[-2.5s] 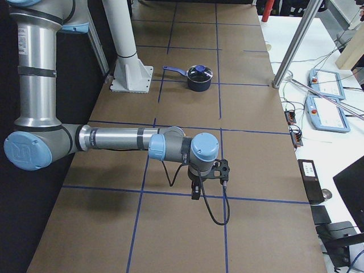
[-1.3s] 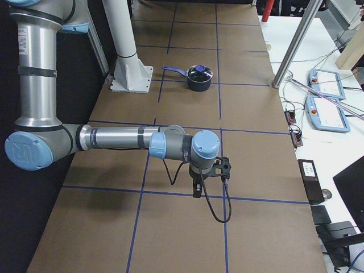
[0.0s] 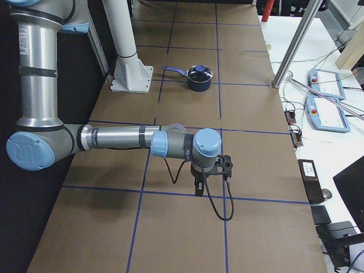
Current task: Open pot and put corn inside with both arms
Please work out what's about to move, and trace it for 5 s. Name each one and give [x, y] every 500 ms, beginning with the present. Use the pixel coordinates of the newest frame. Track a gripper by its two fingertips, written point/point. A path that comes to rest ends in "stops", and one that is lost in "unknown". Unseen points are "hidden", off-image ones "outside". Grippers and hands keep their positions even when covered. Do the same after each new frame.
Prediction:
robot's left gripper: outside/[202, 1] [197, 17]/[197, 21] [196, 38]/[197, 43] [202, 48]/[204, 55] [199, 57]/[200, 66] [197, 64]/[197, 72] [197, 65]/[197, 73] stops

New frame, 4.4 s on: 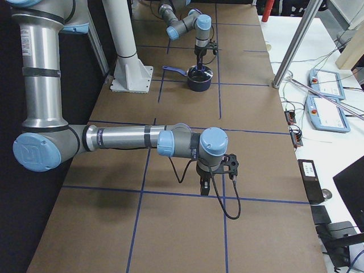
glass lid with blue knob: [200, 72] [199, 71] [199, 68] [200, 63] [200, 58] [199, 55] [197, 53] [195, 58] [195, 59] stops
robot's left gripper: [197, 67]/[197, 73] [197, 67]/[197, 73] [196, 65]/[196, 71] [198, 61]/[199, 66] [198, 53]/[198, 58] [195, 47]/[195, 52] [194, 47]/[194, 52] [192, 52]/[192, 57] [192, 53]/[192, 58] [192, 55]/[192, 60] [192, 56]/[193, 61]

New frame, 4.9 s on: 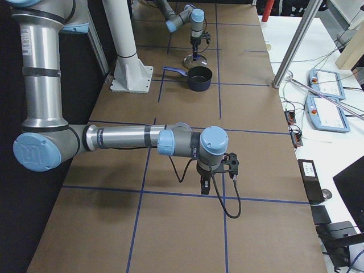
robot's left gripper: [192, 56]/[193, 61] [192, 57]/[193, 61] [193, 56]/[193, 61] [193, 53]/[193, 60] [194, 43]/[196, 50] [199, 33]/[200, 40] [205, 25]/[205, 32] [210, 17]/[210, 24] [211, 14]/[211, 21] [212, 10]/[211, 17] [213, 4]/[212, 10]
robot's right gripper: [204, 169]/[203, 190] [204, 169]/[204, 190] [204, 169]/[204, 189] [204, 168]/[204, 188] [205, 160]/[204, 180] [206, 141]/[204, 158] [202, 124]/[199, 139] [189, 119]/[186, 131] [179, 124]/[176, 136] [173, 128]/[170, 140] [171, 131]/[169, 141]

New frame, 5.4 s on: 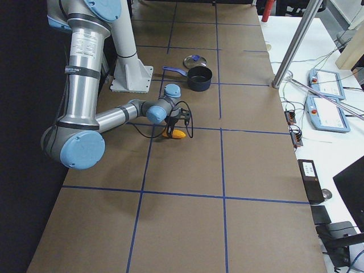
yellow corn cob: [174, 134] [183, 115] [191, 97] [194, 84] [198, 70] [199, 67] [197, 73] [197, 77] stops
robot's left gripper: [214, 0]/[212, 6] outside/[214, 2] outside outside outside outside outside outside outside outside outside
robot's right gripper: [171, 132]/[170, 137] [176, 122]/[175, 127] [189, 95]/[188, 99] [193, 72]/[192, 76] [196, 64]/[195, 68] [198, 64]/[197, 68] [198, 66]/[197, 70] [199, 64]/[197, 72] [205, 63]/[203, 72] [215, 74]/[215, 85] [222, 92]/[224, 105]

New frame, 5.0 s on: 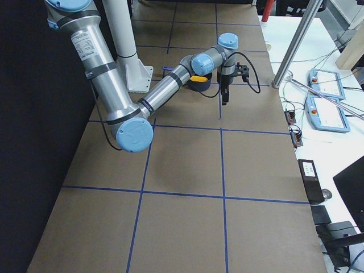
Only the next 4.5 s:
robot's right gripper: [222, 92]/[224, 105] [219, 119]/[223, 133] [205, 152]/[209, 171] [200, 168]/[203, 189] [195, 181]/[198, 202] [198, 183]/[200, 205] stops

